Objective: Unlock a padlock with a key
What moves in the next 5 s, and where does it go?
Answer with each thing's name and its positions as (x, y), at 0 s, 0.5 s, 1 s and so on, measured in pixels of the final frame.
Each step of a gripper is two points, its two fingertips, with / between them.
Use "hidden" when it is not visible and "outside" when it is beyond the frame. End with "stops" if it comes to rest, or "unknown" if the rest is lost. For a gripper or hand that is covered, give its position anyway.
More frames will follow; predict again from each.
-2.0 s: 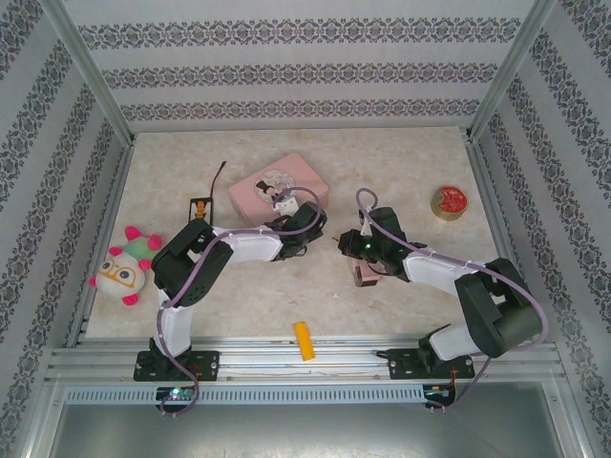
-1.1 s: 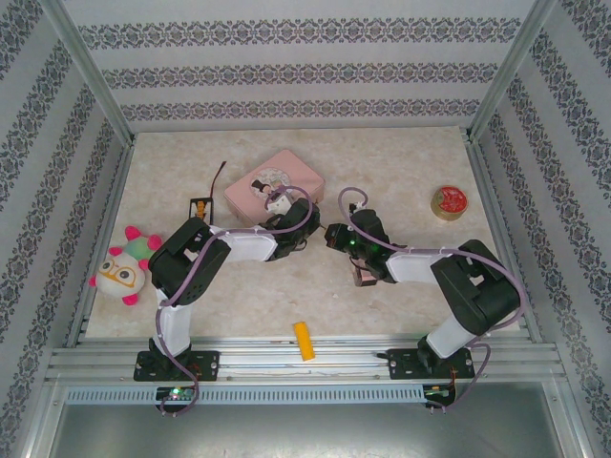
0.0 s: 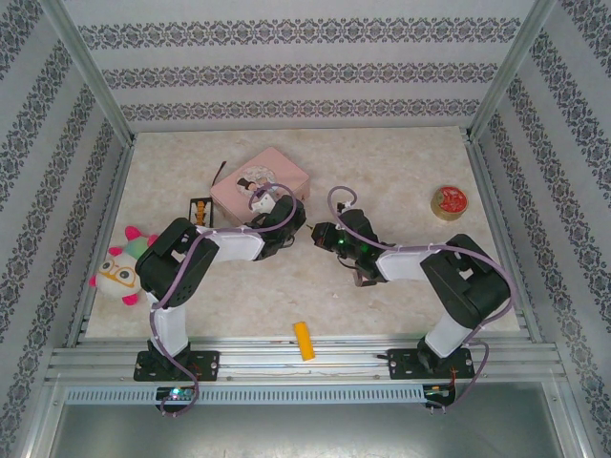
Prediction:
robot's left gripper: (294, 215)/(299, 210) (295, 215)/(299, 209) (295, 215)/(299, 209) (295, 214)/(299, 209) (296, 214)/(300, 208) (297, 214)/(301, 208) (297, 219)/(313, 198) (285, 213)/(303, 192) (279, 220)/(299, 202) (282, 225)/(301, 209) (288, 215)/(300, 205)
robot's right gripper: (312, 231)/(312, 231) (308, 232)/(308, 232) (307, 230)/(307, 230) (304, 229)/(304, 229) (302, 225)/(302, 226) (303, 226)/(304, 226) (307, 228)/(307, 228) (308, 228)/(308, 228) (307, 228)/(307, 229) (304, 226)/(304, 226) (300, 223)/(301, 223)

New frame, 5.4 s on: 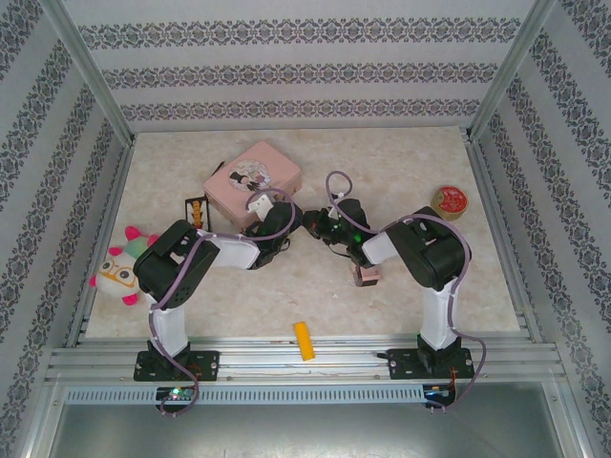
pink tin box: (252, 185) (253, 184) (253, 183) (261, 188) (267, 191) stops
key with yellow handle: (305, 220) (303, 220) (303, 219) (308, 225) (313, 230) stops
small brass padlock: hidden hidden (297, 213) (300, 220) (302, 227) stops
robot's left gripper: (289, 213)/(297, 206) (290, 211)/(294, 207) (291, 209)/(293, 207) (292, 212)/(293, 211) (299, 225)/(299, 225) stops
robot's right gripper: (297, 219)/(297, 219) (297, 220)/(297, 220) (296, 215)/(296, 215) (293, 216)/(295, 221) (305, 224)/(310, 231) (311, 227)/(316, 232) (305, 225)/(310, 230) (303, 224)/(308, 229) stops

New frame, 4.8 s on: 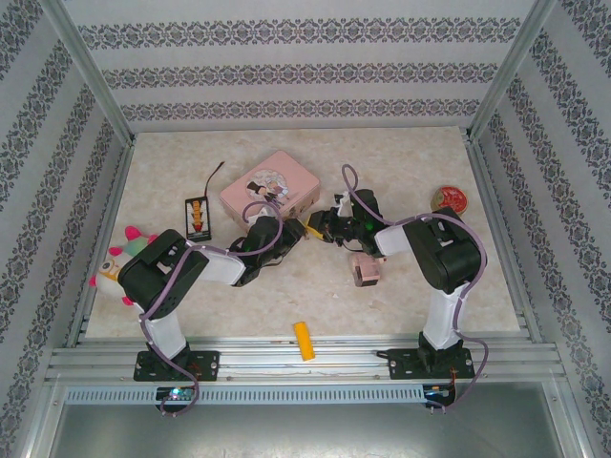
robot's left gripper: (301, 229)/(304, 224) (303, 226)/(303, 225) (304, 226)/(304, 225) (303, 226)/(303, 226) (303, 227)/(304, 226) (303, 227)/(304, 226) (303, 227)/(304, 226) (304, 227)/(305, 227) (308, 231)/(308, 231) (308, 235)/(308, 234) (309, 236)/(309, 236)
robot's right gripper: (303, 224)/(305, 228) (305, 226)/(308, 229) (316, 234)/(320, 235) (315, 243)/(319, 241) (306, 249)/(313, 243) (302, 241)/(308, 235) (304, 238)/(307, 235) (304, 238)/(307, 236) (307, 243)/(309, 241) (306, 247)/(308, 246) (308, 248)/(308, 248)

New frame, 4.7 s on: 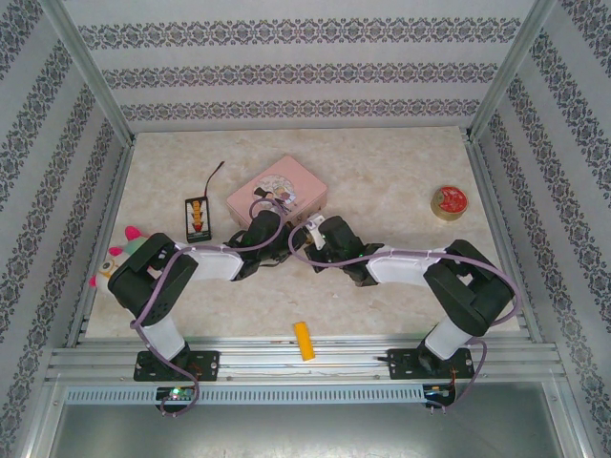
key with yellow handle: (309, 242) (311, 243) (312, 243) (313, 241) (314, 239) (312, 238) (308, 236) (306, 233) stops
robot's left gripper: (308, 236)/(309, 235) (309, 236)/(309, 235) (309, 235)/(309, 234) (307, 237)/(310, 234) (296, 243)/(313, 228) (288, 234)/(308, 218) (279, 230)/(300, 213) (257, 220)/(281, 205) (231, 223)/(254, 208) (218, 221)/(246, 205) (216, 222)/(247, 208)
robot's right gripper: (306, 248)/(308, 247) (308, 247)/(308, 247) (309, 246)/(309, 246) (308, 247)/(308, 247) (310, 240)/(310, 240) (309, 242)/(310, 242) (308, 242)/(312, 242) (306, 238)/(313, 237) (303, 235)/(311, 235) stops

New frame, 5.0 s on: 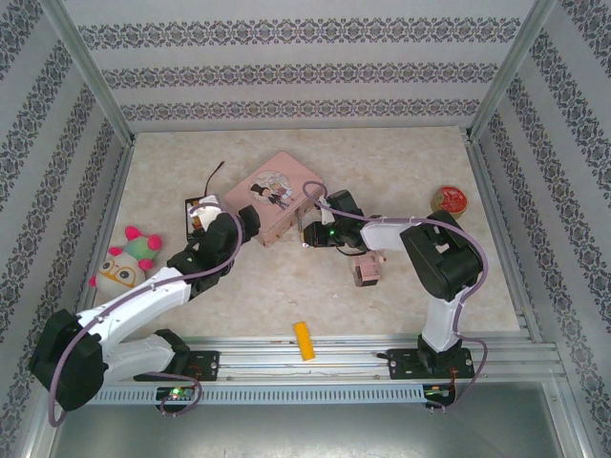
small brass padlock: (301, 223) (301, 223) (300, 222) (300, 221) (301, 221) (303, 221) (302, 221) (301, 219) (300, 215) (300, 214) (302, 209)
robot's left gripper: (216, 222)/(247, 208) (223, 222)/(256, 211) (229, 218)/(262, 209) (231, 217)/(265, 208) (232, 217)/(265, 208) (234, 219)/(267, 210) (237, 222)/(270, 213) stops
robot's right gripper: (303, 238)/(308, 238) (303, 238)/(307, 238) (300, 238)/(310, 238) (300, 237)/(311, 237) (304, 237)/(309, 237) (304, 237)/(305, 237) (302, 237)/(302, 237) (300, 235)/(300, 235) (298, 227)/(298, 227) (297, 227)/(297, 227) (296, 222)/(297, 222)

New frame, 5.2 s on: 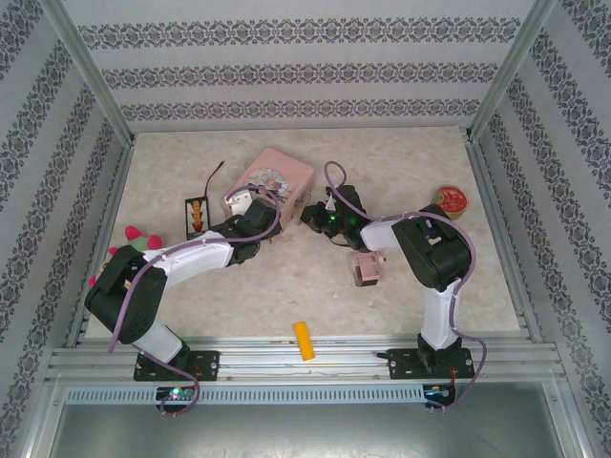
pink tin box: (268, 194) (268, 194) (269, 194) (273, 195) (279, 197) (284, 199) stops
key with yellow handle: (302, 219) (301, 220) (300, 222) (303, 226) (307, 228) (311, 231) (313, 231) (315, 230) (318, 229) (321, 226) (324, 222)
small brass padlock: (303, 207) (302, 207) (302, 209) (305, 212) (310, 215) (314, 218) (317, 218) (319, 218) (322, 217) (328, 215) (330, 211)
robot's left gripper: (238, 225)/(269, 216) (238, 226)/(269, 216) (238, 226)/(269, 216) (237, 226)/(269, 216) (238, 219)/(270, 208) (242, 223)/(269, 210) (250, 220)/(271, 211) (250, 220)/(271, 211) (251, 220)/(270, 211) (251, 220)/(270, 211) (238, 215)/(257, 207)
robot's right gripper: (298, 217)/(299, 217) (299, 217)/(299, 217) (298, 221)/(298, 221) (301, 223)/(301, 223) (308, 228)/(308, 228) (310, 228)/(310, 228) (313, 230)/(313, 230) (315, 226)/(315, 226) (316, 225)/(316, 225) (320, 224)/(320, 224) (323, 218)/(323, 218)

